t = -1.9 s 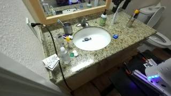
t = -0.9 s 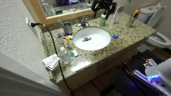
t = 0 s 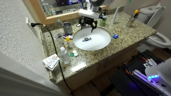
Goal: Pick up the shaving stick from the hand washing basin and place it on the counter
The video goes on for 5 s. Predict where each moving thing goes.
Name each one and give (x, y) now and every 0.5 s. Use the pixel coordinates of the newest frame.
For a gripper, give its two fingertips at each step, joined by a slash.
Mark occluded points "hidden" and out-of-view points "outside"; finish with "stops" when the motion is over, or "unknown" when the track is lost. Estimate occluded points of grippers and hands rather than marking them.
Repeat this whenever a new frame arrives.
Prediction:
gripper: (91, 32)/(82, 29) (88, 39)/(81, 35) (88, 39)/(81, 35) (88, 39)/(82, 35) (88, 39)/(82, 35) (88, 39)/(82, 35) (88, 42)/(83, 38) (89, 42)/(84, 38) (89, 43)/(85, 39) (89, 45)/(84, 40) (89, 45)/(85, 41)

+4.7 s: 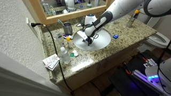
gripper: (89, 45)/(84, 41) (88, 45)/(84, 41) (86, 43)/(82, 39) (85, 44)/(82, 39) (85, 44)/(82, 38) (85, 44)/(83, 40) (84, 43)/(83, 42) (83, 42)/(83, 42) (86, 43)/(83, 39) (87, 43)/(83, 38) (86, 43)/(82, 38)

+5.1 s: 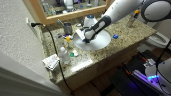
gripper: (86, 43)/(82, 38) (85, 44)/(82, 39) (86, 44)/(82, 39) (86, 42)/(82, 37) (84, 42)/(83, 40) (84, 42)/(84, 41) (87, 44)/(86, 43) (95, 43)/(93, 41) (98, 41)/(94, 38) (100, 40)/(93, 36) (98, 39)/(91, 36)

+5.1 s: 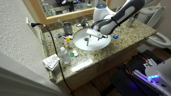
gripper: (98, 40)/(91, 37) (97, 43)/(89, 42) (97, 43)/(90, 42) (97, 44)/(89, 43) (97, 44)/(89, 43) (95, 45)/(88, 43) (95, 45)/(88, 44) (93, 46)/(86, 45) (92, 45)/(86, 44) (90, 44)/(87, 44) (88, 44)/(87, 44)

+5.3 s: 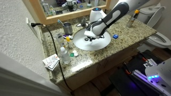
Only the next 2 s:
blue and black shaving razor: (91, 38) (104, 34) (117, 34) (122, 33) (119, 31)
small blue floss box: (115, 36) (116, 36) (120, 36) (126, 35) (124, 33)
gripper: (91, 41)/(90, 41) (105, 35)/(104, 35) (119, 36)/(118, 35) (122, 33)/(122, 32) (116, 31)/(116, 30)

